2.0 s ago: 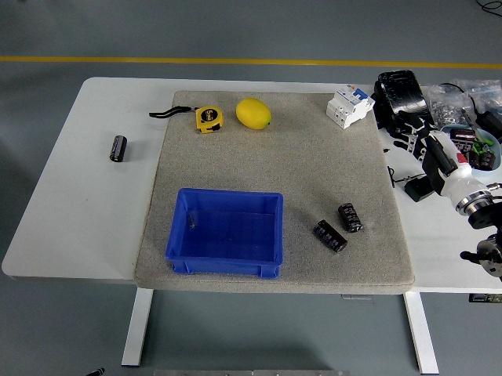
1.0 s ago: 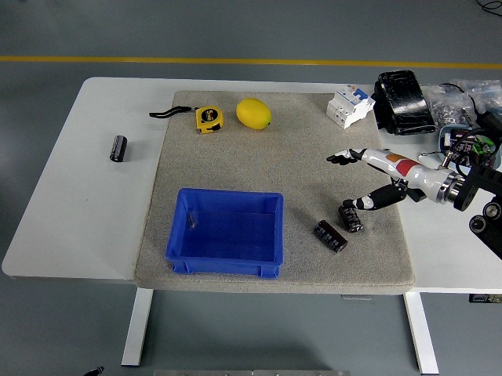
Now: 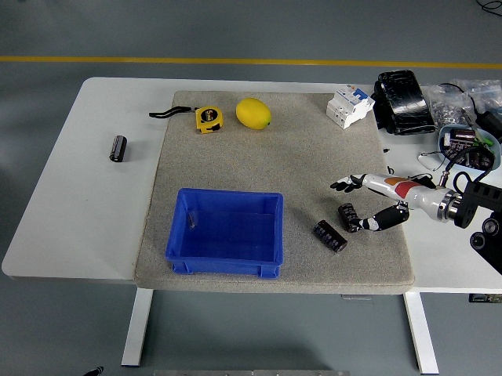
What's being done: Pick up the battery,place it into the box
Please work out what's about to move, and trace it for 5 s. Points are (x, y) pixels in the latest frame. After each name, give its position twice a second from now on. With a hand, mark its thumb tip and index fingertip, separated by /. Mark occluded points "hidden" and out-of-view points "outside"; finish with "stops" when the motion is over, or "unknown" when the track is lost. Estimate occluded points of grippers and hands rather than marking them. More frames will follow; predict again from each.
black cylindrical battery: (350, 217) (350, 217) (350, 217) (350, 217) (350, 215) (349, 195) (299, 177) (254, 210) (251, 247) (251, 254) (249, 255)
right robot hand: (351, 222)/(330, 186) (351, 224)/(325, 188) (355, 234)/(331, 198) (353, 232)/(328, 196) (353, 229)/(338, 210) (353, 209)/(337, 190) (304, 192)/(285, 173) (261, 226)/(228, 198) (268, 230)/(229, 188) (307, 211)/(278, 165) (327, 221)/(306, 178)

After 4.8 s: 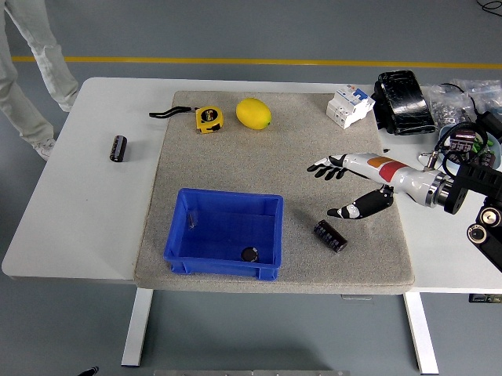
black cylindrical battery: (330, 236) (330, 236) (330, 236) (330, 236) (330, 236) (330, 236) (332, 235) (333, 232) (331, 210) (290, 179) (254, 181)
right robot hand: (327, 212)/(307, 169) (326, 234)/(304, 192) (324, 251)/(299, 211) (334, 256)/(303, 220) (336, 257)/(302, 226) (345, 249)/(311, 223) (344, 249)/(314, 228) (343, 245)/(316, 228) (340, 224)/(315, 208) (299, 194)/(274, 177) (266, 197)/(227, 175)

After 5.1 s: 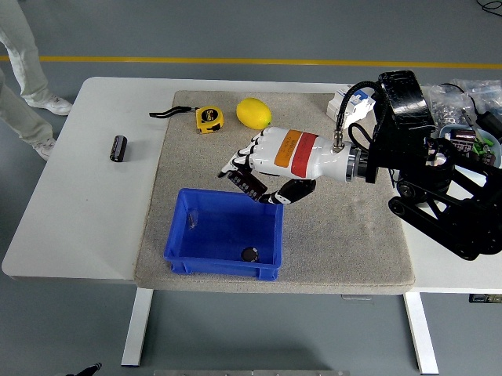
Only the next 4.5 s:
black cylindrical battery: (247, 183) (232, 221) (232, 235) (243, 227) (243, 229) (242, 234) (243, 227) stops
right robot hand: (260, 199)/(218, 175) (259, 200)/(211, 165) (281, 177)/(239, 127) (349, 121)/(342, 56) (456, 74)/(464, 37) outside (500, 192)/(496, 154) (500, 202)/(485, 164) (495, 211)/(470, 173) (486, 213)/(460, 174)

